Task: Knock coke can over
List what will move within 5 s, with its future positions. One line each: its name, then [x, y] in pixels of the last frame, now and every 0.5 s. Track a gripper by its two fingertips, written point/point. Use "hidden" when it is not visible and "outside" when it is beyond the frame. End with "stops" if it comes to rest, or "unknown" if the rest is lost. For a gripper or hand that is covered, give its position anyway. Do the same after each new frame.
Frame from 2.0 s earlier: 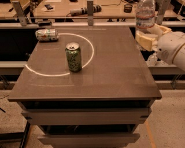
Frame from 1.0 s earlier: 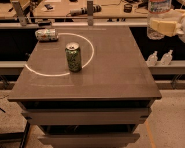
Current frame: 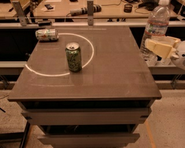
clear plastic water bottle: [155, 32] [154, 41] [151, 49] [150, 51] [148, 54] [147, 58] [147, 62] [146, 61] [145, 61] [144, 62] [143, 63]
robot gripper: [146, 42]/[160, 36] [144, 52]/[158, 46] [142, 59]/[155, 54] [141, 61]/[154, 55] [140, 64]/[152, 58] [139, 68]/[152, 62] [139, 72]/[151, 65] [138, 71]/[151, 64] [137, 75]/[151, 62] [137, 81]/[152, 58] [136, 87]/[152, 54]

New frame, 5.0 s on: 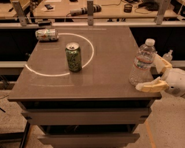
robot gripper: [136, 87]/[152, 54] [140, 84]/[162, 51] [149, 77]/[182, 46] [150, 76]/[183, 46] [152, 75]/[184, 47] [150, 75]/[181, 47] [144, 77]/[171, 49] [140, 76]/[166, 48] [137, 76]/[161, 49] [133, 75]/[155, 51] [132, 69]/[147, 56]

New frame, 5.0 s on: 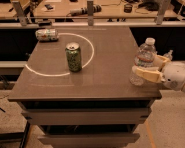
clear plastic water bottle: [143, 62] [144, 54] [144, 40] [136, 23] [127, 17] [120, 17] [117, 20] [104, 13] [87, 9] [71, 11] [69, 15]
robot gripper: [132, 69]/[147, 56] [134, 60]/[148, 50] [135, 46]/[148, 36] [128, 31]/[139, 21] [119, 24]/[131, 15] [111, 22]/[124, 15] [109, 25]/[121, 18] [96, 18]/[107, 10] [78, 15]/[89, 6] [63, 18]/[73, 8] [62, 22]/[72, 11]

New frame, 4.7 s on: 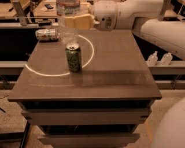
clear plastic water bottle: [69, 13] [69, 15] [69, 17] [69, 19] [70, 19] [71, 20] [70, 20] [70, 20] [69, 20] [69, 21] [69, 22]
robot gripper: [61, 20]/[71, 10] [62, 22]/[72, 12] [62, 24]/[72, 14] [62, 25]/[72, 15] [63, 26]/[73, 16] [64, 27]/[73, 17] [64, 27]/[73, 17] [63, 27]/[73, 16] [62, 26]/[72, 16] [62, 27]/[72, 17] [62, 28]/[72, 18]

